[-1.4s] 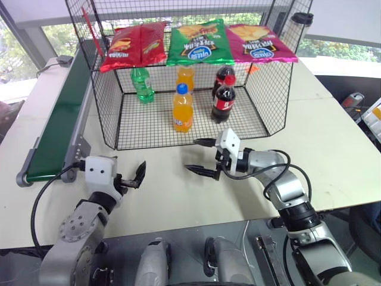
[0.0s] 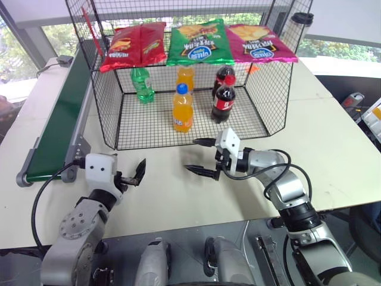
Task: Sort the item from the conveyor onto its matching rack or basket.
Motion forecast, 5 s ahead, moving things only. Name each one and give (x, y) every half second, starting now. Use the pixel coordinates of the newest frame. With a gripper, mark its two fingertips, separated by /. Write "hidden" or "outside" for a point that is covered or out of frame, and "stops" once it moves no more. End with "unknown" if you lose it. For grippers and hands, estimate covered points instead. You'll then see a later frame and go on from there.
green soda bottle with yellow cap: hidden (74, 51) (70, 61) (61, 80) (52, 104) (38, 131) (31, 149) (34, 137) (67, 118) (97, 118) (127, 117)
left gripper: (116, 154)/(145, 158) (65, 156)/(100, 154) (33, 159)/(71, 152) (26, 161)/(64, 153) (25, 162)/(63, 154) (25, 158)/(63, 151) (27, 155)/(57, 148) (33, 139)/(62, 134) (66, 124)/(95, 121) (94, 122)/(119, 119) (121, 120)/(143, 118)
right gripper: (192, 141)/(184, 166) (185, 143)/(179, 170) (181, 138)/(174, 166) (181, 138)/(174, 166) (183, 139)/(175, 168) (183, 140)/(176, 168) (183, 140)/(176, 168) (183, 140)/(176, 167) (186, 138)/(177, 164) (191, 137)/(181, 161) (197, 136)/(186, 158)

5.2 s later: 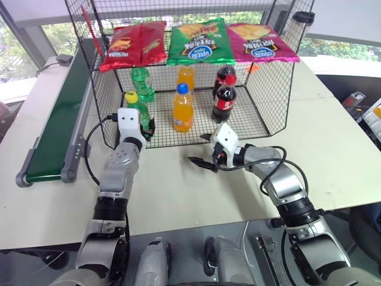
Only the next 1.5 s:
left gripper: (132, 119)/(153, 118) (124, 118)/(154, 117) (116, 124)/(146, 125) (111, 155)/(141, 159)

